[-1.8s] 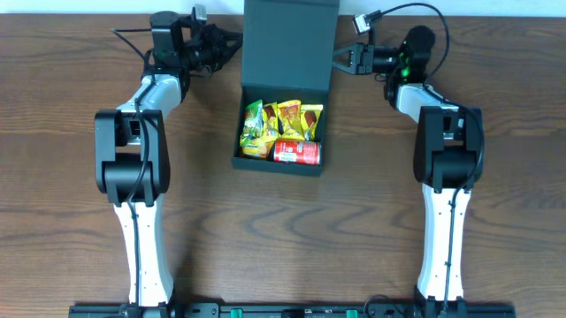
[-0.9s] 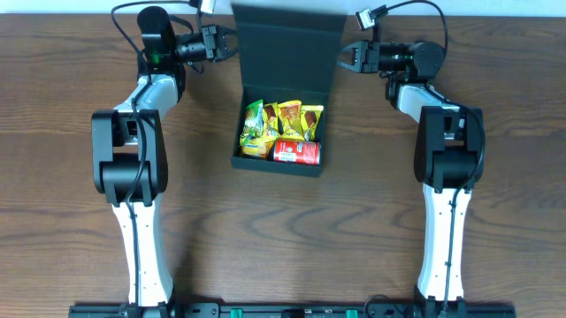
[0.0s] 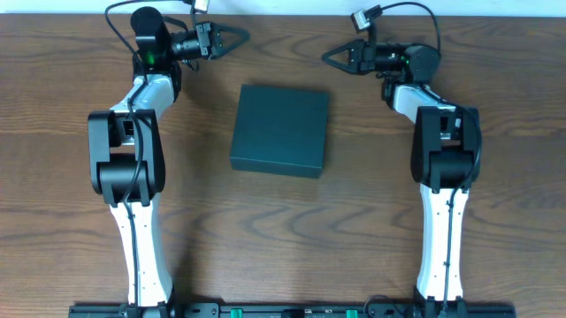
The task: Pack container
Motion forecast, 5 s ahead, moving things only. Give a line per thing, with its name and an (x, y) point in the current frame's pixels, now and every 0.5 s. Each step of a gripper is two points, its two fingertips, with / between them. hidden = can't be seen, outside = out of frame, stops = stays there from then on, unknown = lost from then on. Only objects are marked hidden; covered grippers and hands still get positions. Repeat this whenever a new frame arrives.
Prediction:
robot's left gripper: (249, 33)/(249, 33) (231, 24)/(231, 24) outside outside (201, 11)/(202, 11) (201, 12)/(202, 12) (202, 17)/(203, 17) (202, 15)/(203, 15) (206, 16)/(207, 16) (199, 30)/(200, 30) (186, 81)/(187, 81)
robot's right gripper: (322, 59)/(322, 59) (334, 25)/(334, 25) (348, 14)/(348, 14) (358, 31)/(358, 31) (343, 101)/(343, 101) (327, 97)/(327, 97) (339, 105)/(339, 105) (321, 106)/(321, 106) (348, 84)/(348, 84) (406, 72)/(406, 72) (439, 136)/(439, 136)

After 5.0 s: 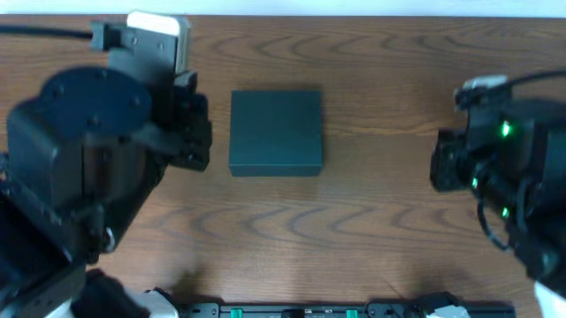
robot's left gripper: (186, 81)/(187, 81) (107, 87)/(188, 97) (118, 89)/(197, 101) (12, 124)/(102, 116) (3, 195)/(77, 170) (98, 206)/(149, 194) (125, 208)/(170, 201) (129, 207)/(174, 201) stops
robot's right gripper: (439, 136)/(439, 136) (398, 164)/(455, 155) (397, 163)/(453, 154) (397, 163)/(453, 154) (396, 163)/(452, 154) (396, 163)/(452, 154) (396, 164)/(452, 154) (396, 164)/(452, 155) (396, 164)/(452, 154) (396, 164)/(452, 154) (421, 197)/(482, 189)

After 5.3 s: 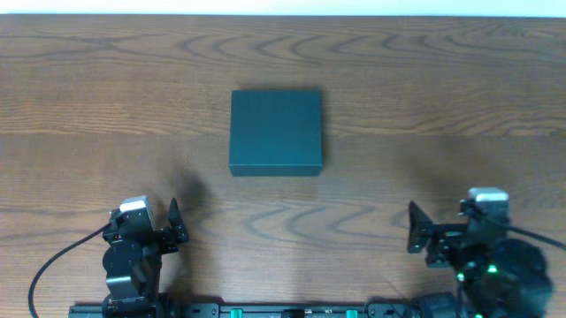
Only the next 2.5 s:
robot's right gripper: (414, 202)/(468, 199) (395, 219)/(439, 221) (387, 222)/(429, 225) stops

